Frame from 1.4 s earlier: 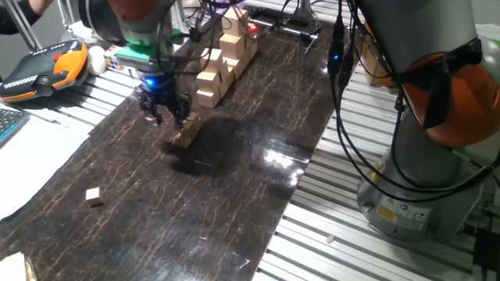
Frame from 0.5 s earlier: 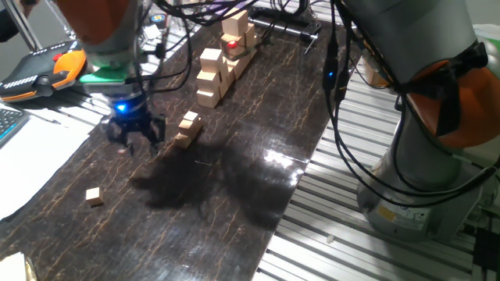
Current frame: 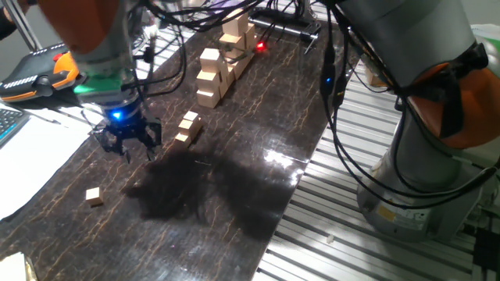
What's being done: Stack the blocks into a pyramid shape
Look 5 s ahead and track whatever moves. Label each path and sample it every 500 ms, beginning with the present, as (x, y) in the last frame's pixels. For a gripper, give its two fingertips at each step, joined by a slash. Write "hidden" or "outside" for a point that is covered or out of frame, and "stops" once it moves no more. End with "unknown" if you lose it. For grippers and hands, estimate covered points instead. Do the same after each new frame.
gripper: (129, 159)/(150, 156) (128, 160)/(150, 155) (129, 161)/(150, 155) (111, 174)/(137, 163) (91, 183)/(121, 174) (81, 187)/(112, 181) (76, 192)/(108, 185) (77, 192)/(106, 186) (79, 195)/(104, 190) (82, 196)/(104, 191) (88, 192)/(102, 188)

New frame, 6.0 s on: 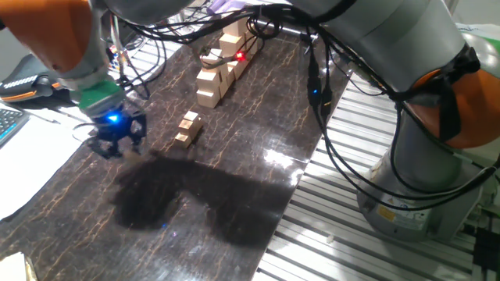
small wooden cube: (132, 157) (138, 153) (138, 154) (144, 146) (158, 131) (172, 116) (180, 109) (184, 108) (187, 111) stops
gripper: (122, 159)/(133, 152) (132, 154)/(142, 147) (131, 156)/(140, 148) (133, 149)/(142, 141) (151, 131)/(158, 123) (165, 115)/(171, 108) (178, 110)/(183, 103) (181, 111)/(186, 104) (182, 114)/(188, 107) stops

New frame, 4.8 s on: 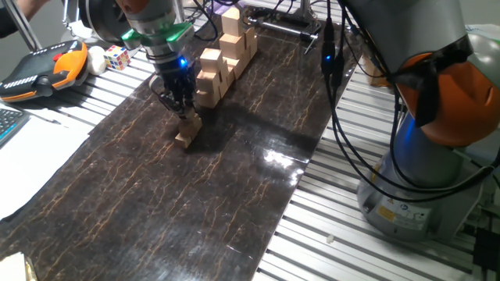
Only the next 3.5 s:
gripper: (184, 116)/(190, 109) (184, 116)/(190, 109) (184, 117)/(189, 110) (183, 117)/(190, 109) (183, 117)/(190, 108) (176, 111)/(184, 102) (164, 108)/(166, 105) (154, 113)/(154, 113)

